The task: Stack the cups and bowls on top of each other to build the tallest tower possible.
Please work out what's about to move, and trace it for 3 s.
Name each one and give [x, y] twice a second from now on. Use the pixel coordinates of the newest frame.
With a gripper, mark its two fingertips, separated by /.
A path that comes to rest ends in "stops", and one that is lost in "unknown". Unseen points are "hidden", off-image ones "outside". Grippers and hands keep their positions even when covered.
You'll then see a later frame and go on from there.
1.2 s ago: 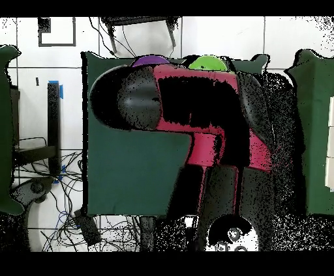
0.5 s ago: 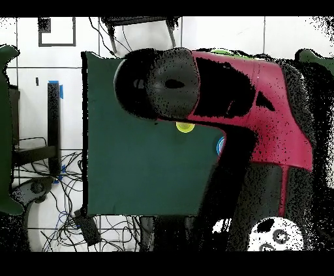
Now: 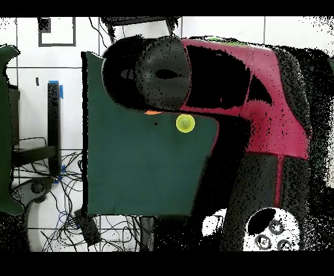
green bowl: [218, 59] [217, 60] [213, 60] hidden hidden hidden [161, 58]
gripper: [189, 56]/[189, 56] [185, 56]/[185, 56] [179, 56]/[179, 56] [166, 58]/[166, 58] [151, 62]/[151, 62] [144, 66]/[144, 66] [141, 60]/[141, 60]

